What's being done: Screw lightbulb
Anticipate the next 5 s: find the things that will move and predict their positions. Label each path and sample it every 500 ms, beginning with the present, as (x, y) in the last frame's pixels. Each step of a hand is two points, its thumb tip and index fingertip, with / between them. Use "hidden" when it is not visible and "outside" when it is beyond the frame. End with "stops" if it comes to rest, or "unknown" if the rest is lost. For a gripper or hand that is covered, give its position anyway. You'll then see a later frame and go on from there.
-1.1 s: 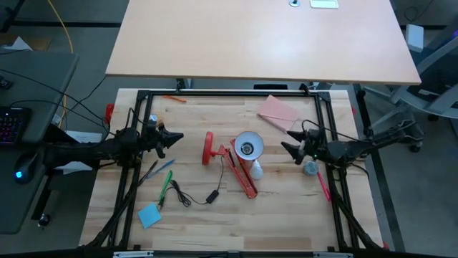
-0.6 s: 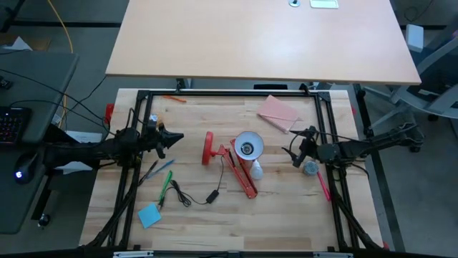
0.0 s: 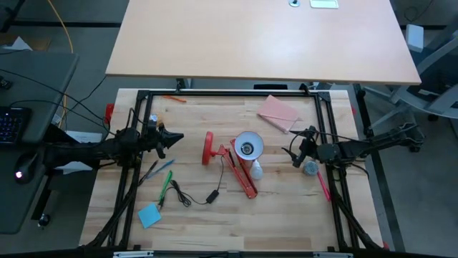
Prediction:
human hand: outside outside outside outside outside outside outside outside (11, 211)/(25, 201) (8, 171)/(25, 154) (8, 172)/(24, 154)

